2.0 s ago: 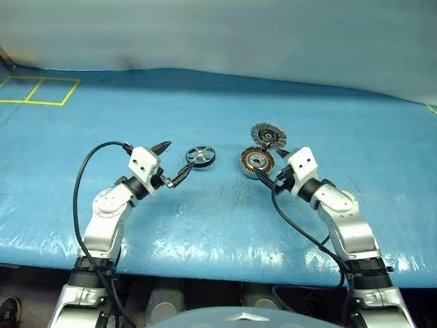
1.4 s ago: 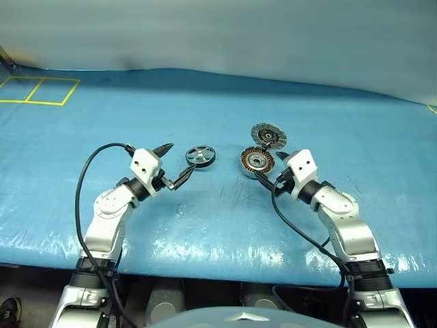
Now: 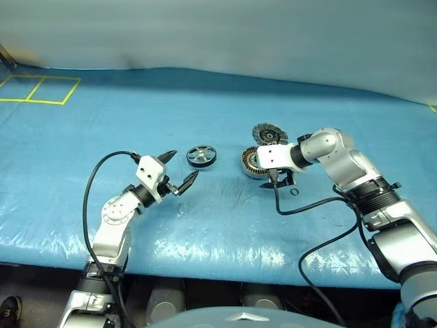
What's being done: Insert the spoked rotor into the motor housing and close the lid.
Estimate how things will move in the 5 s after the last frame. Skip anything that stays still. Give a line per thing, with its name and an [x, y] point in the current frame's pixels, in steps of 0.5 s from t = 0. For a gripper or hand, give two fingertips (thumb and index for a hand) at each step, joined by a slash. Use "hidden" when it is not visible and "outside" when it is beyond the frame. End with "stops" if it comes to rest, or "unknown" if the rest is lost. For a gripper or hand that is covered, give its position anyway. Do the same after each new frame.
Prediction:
motor housing with hinged lid: [262, 152] [262, 152] [256, 157] [231, 184] stops
small ring washer: [294, 191] [294, 191] [294, 191] hidden hidden hidden [294, 191] [281, 176] [276, 167] [261, 200] [261, 200]
right gripper: [259, 187]/[258, 153] [259, 187]/[259, 157] [253, 184]/[251, 163] [233, 204]/[228, 188] [231, 206]/[224, 184] [253, 205]/[257, 182] [277, 195]/[294, 183] [279, 195]/[298, 184] [272, 195]/[292, 184] [268, 194]/[287, 184] [252, 203]/[268, 191]
human hand: outside outside outside outside outside outside [313, 169]/[307, 170] [274, 172]/[270, 168] [274, 177]/[270, 169] [312, 166]/[307, 169] [414, 235]/[419, 225]

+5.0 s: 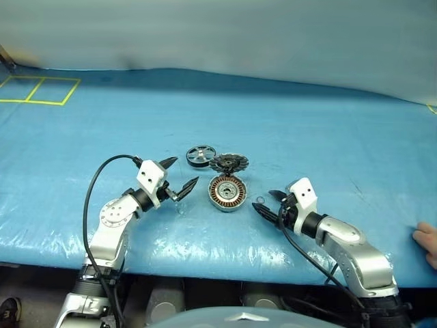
small ring washer: [261, 200] [261, 200] [255, 194] [226, 191] [224, 191] [226, 190] stops
right gripper: [252, 203]/[268, 191] [256, 202]/[264, 194] [252, 195]/[255, 191] [223, 193]/[227, 186] [220, 195]/[224, 187] [221, 195]/[226, 187] [223, 194]/[228, 185] [223, 192]/[227, 185] [223, 190]/[226, 185] [225, 188]/[227, 184] [228, 190]/[230, 186]

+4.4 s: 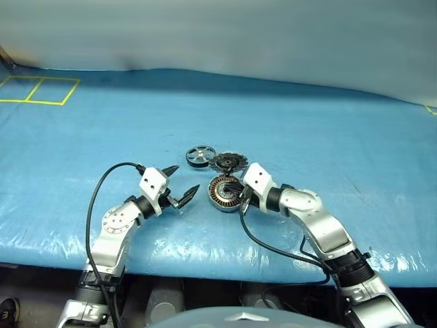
spoked rotor: [201, 156] [201, 156] [201, 156] [199, 158] [201, 159] [196, 158] [198, 157] [199, 157] [195, 159] [193, 160] [191, 161]
left gripper: [179, 166]/[199, 184] [183, 158]/[197, 174] [187, 149]/[195, 164] [190, 152]/[195, 167] [196, 154]/[198, 163] [192, 154]/[194, 162] [187, 151]/[190, 160] [186, 143]/[191, 152] [189, 154]/[192, 165] [188, 156]/[191, 166] [186, 157]/[188, 165]
right gripper: [224, 188]/[226, 184] [227, 189]/[229, 186] [231, 191]/[233, 188] [235, 194]/[237, 191] [236, 192]/[238, 189] [236, 187]/[238, 184] [239, 186]/[241, 184] [242, 186]/[244, 184] [244, 189]/[246, 187] stops

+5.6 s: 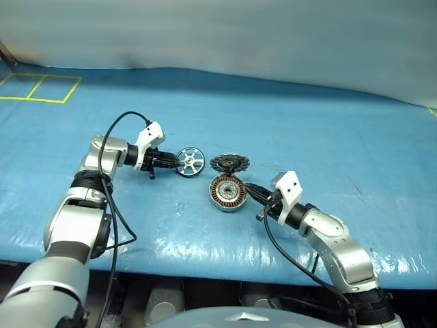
spoked rotor: [190, 162] [190, 161] [188, 167] [186, 175] [184, 184] [197, 191] [215, 185] [223, 184] [225, 186] stops
left gripper: [180, 160]/[182, 165] [180, 155]/[183, 165] [179, 160]/[181, 170] [177, 170]/[178, 177] [175, 180]/[175, 185] [189, 186]/[189, 190] [207, 181]/[206, 185] [215, 180]/[213, 184] [218, 179]/[216, 186] [221, 175]/[218, 187] [216, 176]/[214, 188]
right gripper: [244, 185]/[246, 183] [245, 187]/[247, 185] [246, 189]/[248, 187] [247, 191]/[249, 189] [248, 194]/[250, 192] [250, 198]/[252, 196] [249, 200]/[250, 198] [247, 201]/[249, 199] [248, 202]/[249, 199] [248, 201]/[250, 199] [247, 194]/[249, 192]

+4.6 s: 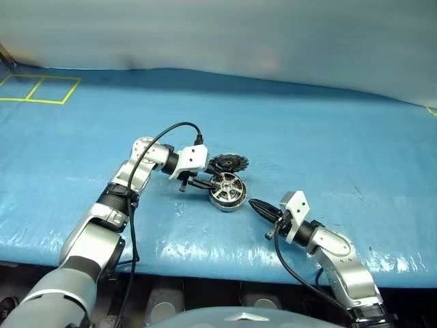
spoked rotor: [227, 189] [227, 189] [227, 189] [227, 189] [226, 189] [225, 189] [225, 187] [225, 180] [240, 182] [254, 183] [267, 186]
left gripper: [221, 175]/[218, 187] [214, 176]/[213, 188] [208, 176]/[209, 189] [202, 178]/[205, 191] [198, 182]/[202, 194] [195, 184]/[199, 196] stops
right gripper: [248, 201]/[250, 199] [246, 193]/[248, 191] [244, 185]/[246, 183] [239, 179]/[241, 176] [230, 184]/[233, 177] [223, 189]/[226, 179] [223, 185]/[226, 178] [224, 178]/[227, 172] [238, 179]/[241, 174] [252, 181]/[255, 176] [263, 183]/[268, 177]

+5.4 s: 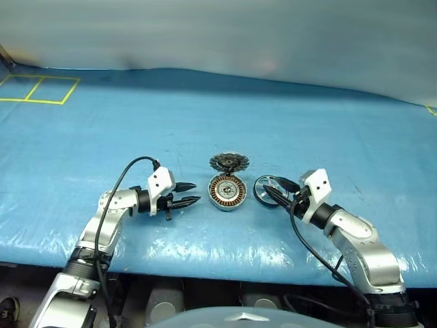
right gripper: [264, 186]/[274, 178] [236, 194]/[245, 184] [231, 191]/[234, 188] [225, 186]/[227, 183] [226, 189]/[228, 186] [225, 190]/[227, 188] [226, 188]/[228, 186] [226, 187]/[228, 184] [235, 184]/[237, 181] [256, 182]/[260, 177] [264, 187]/[271, 179]

